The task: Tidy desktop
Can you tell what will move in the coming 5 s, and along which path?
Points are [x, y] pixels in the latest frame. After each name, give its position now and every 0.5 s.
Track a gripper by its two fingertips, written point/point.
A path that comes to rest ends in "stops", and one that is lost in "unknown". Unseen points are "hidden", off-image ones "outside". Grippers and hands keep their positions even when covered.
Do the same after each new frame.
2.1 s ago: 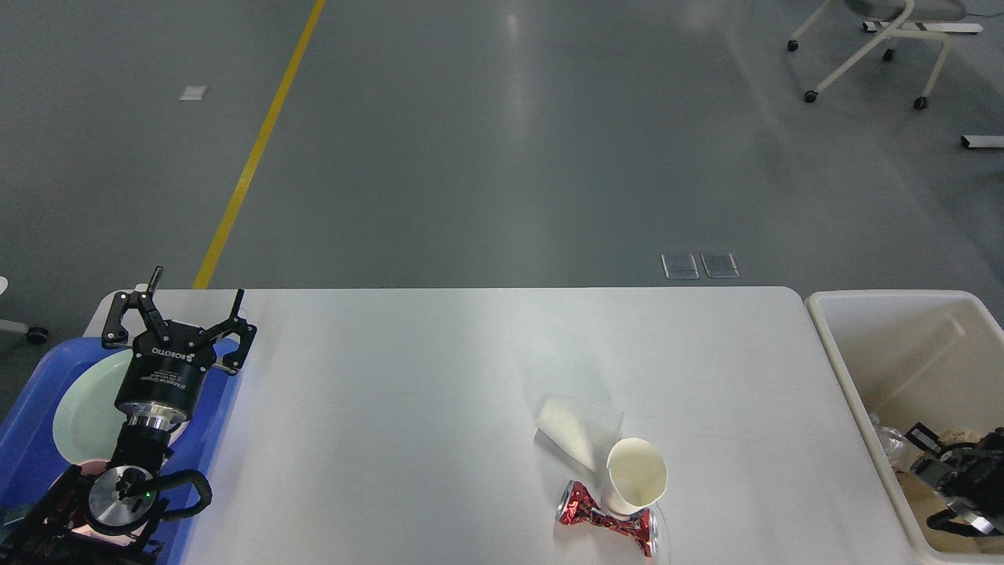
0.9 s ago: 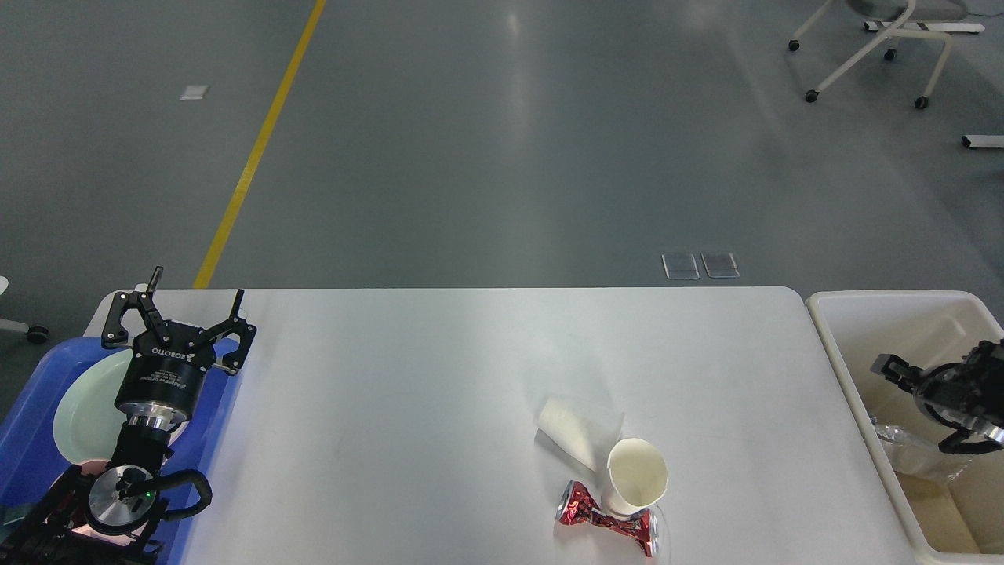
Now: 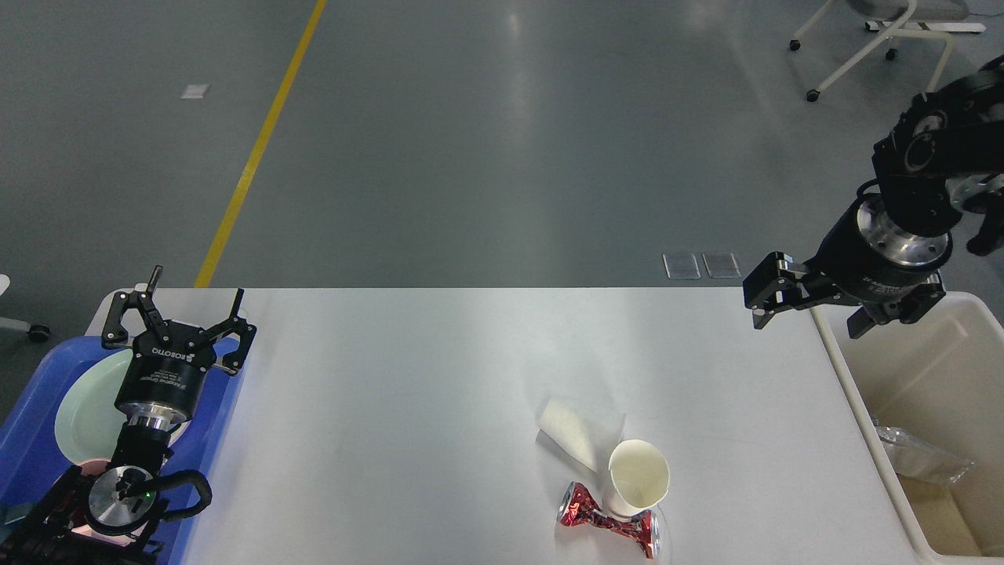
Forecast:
white paper cup: [634, 476] [634, 476] [634, 476] [634, 476] [634, 476] [634, 475] [638, 467] [695, 400] [757, 342] [844, 329] [931, 316]
robot's right gripper: [759, 317]/[843, 326] [721, 323]/[813, 334] [704, 371]/[789, 379] [631, 451]/[701, 460] [634, 467]/[693, 478] [664, 479]/[664, 479] [661, 473]/[661, 473] [713, 416]/[713, 416] [768, 348]/[768, 348] [771, 338]/[771, 338] [907, 307]/[907, 307]

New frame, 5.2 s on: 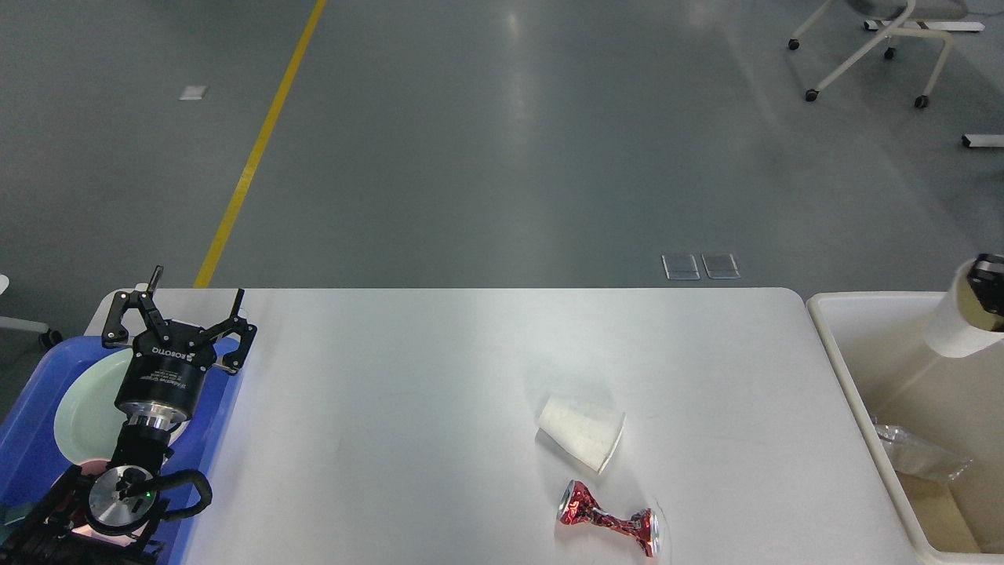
white paper cup: [965, 311] [989, 367] [970, 423] [946, 460] [950, 477] [953, 497] [955, 505] stops
robot's right gripper: [999, 317]/[999, 317] outside [995, 434]/[995, 434] [970, 470]/[981, 479] [955, 442]/outside [953, 402]/outside [899, 305]/[985, 319] [787, 273]/[880, 276] [740, 313]/[836, 321] [724, 309]/[822, 317] [612, 329]/[686, 319]

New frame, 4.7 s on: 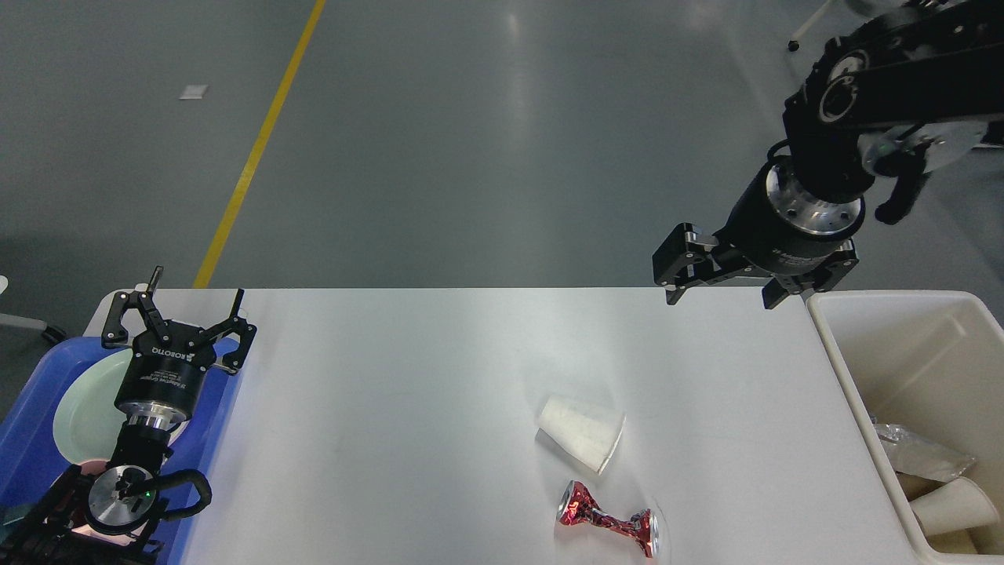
white paper cup: [579, 433] [579, 433] [579, 433] [579, 433] [591, 440] [598, 437] [611, 414] [636, 371] [717, 307] [784, 306] [907, 305]
robot's right gripper: [682, 289]/[771, 294] [601, 354]/[661, 330] [534, 418]/[575, 381] [539, 430]/[574, 392] [564, 447]/[598, 409] [583, 434]/[588, 428] [592, 407]/[592, 407] [606, 365]/[606, 365] [684, 288]/[684, 288] [754, 281]/[754, 281] [895, 268]/[895, 268]

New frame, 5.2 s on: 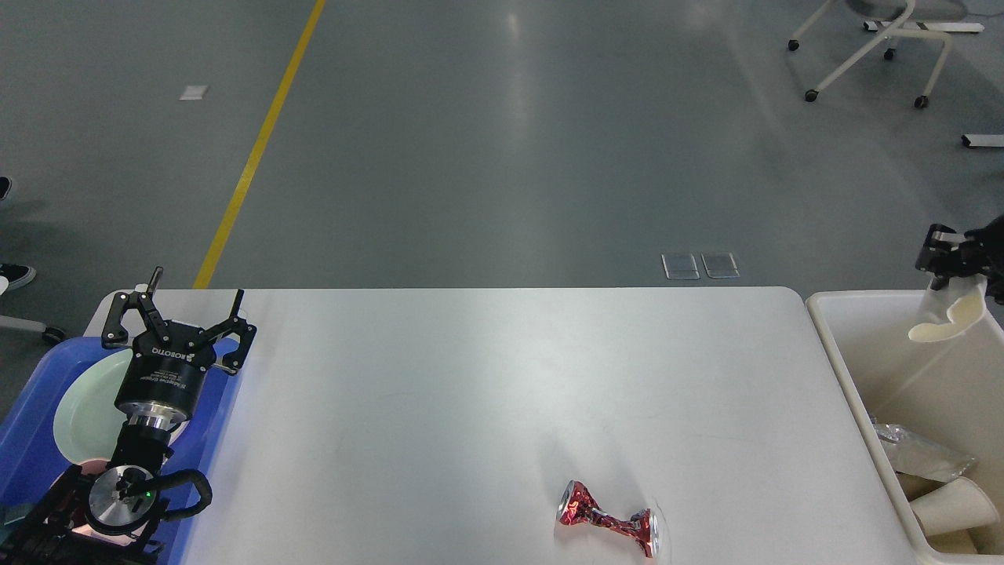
white paper cup: [949, 304] [955, 392] [961, 436] [960, 464] [945, 493] [931, 512] stops
robot's right gripper: [941, 281]/[941, 281] [962, 377]/[962, 377] [973, 420]/[973, 420] [965, 451]/[965, 452] [935, 434]/outside [930, 413]/[999, 449] [897, 349]/[975, 366] [799, 323]/[880, 335] [720, 300]/[811, 307] [692, 308]/[779, 312] [612, 368]/[678, 353]

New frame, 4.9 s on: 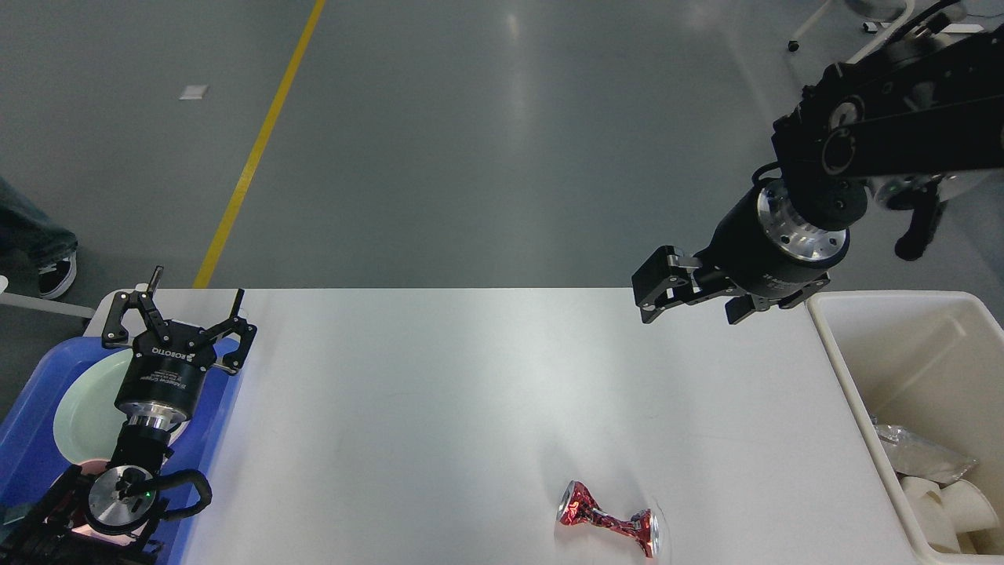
crushed red can: [607, 518] [607, 518] [607, 518] [608, 518] [610, 519] [619, 514] [640, 464] [738, 380] [814, 346] [915, 319] [976, 374]
robot's right gripper: [626, 328]/[697, 324] [608, 480]/[643, 431] [582, 552]/[614, 505] [604, 541]/[632, 497] [609, 536]/[627, 510] [622, 526]/[622, 526] [632, 479]/[632, 479] [731, 381]/[731, 381] [786, 357]/[786, 357] [909, 324]/[909, 324] [984, 375]/[984, 375]

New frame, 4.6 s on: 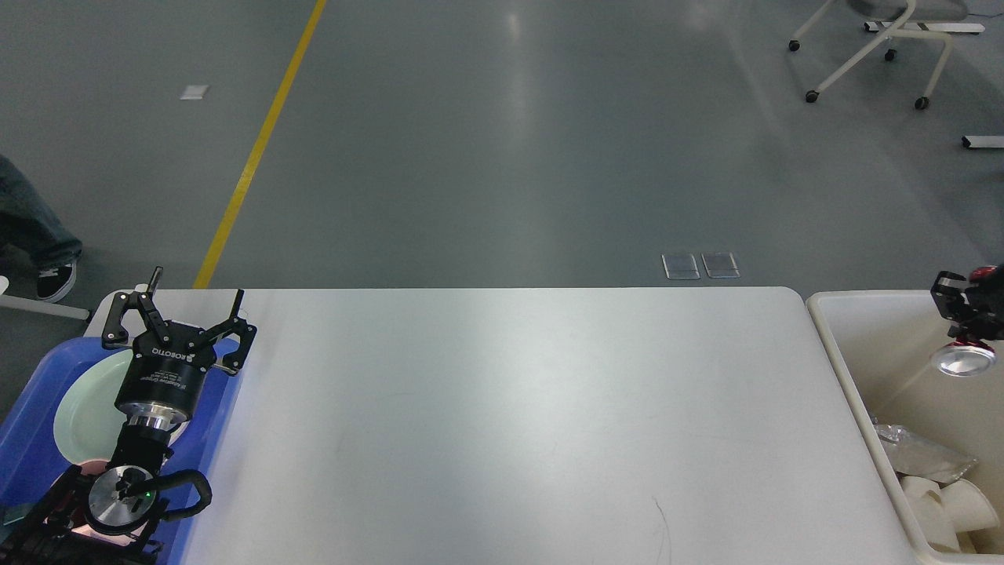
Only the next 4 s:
crushed red can: [973, 322] [977, 396] [980, 466] [964, 483] [942, 496] stops
robot's right gripper: [958, 326]/[958, 326] [980, 400]/[980, 400] [969, 457]/[969, 457] [930, 450]/[993, 488] [936, 435]/outside [936, 297]/[961, 354] [856, 211]/[808, 259] [850, 252]/[787, 286] [829, 267]/[769, 300]

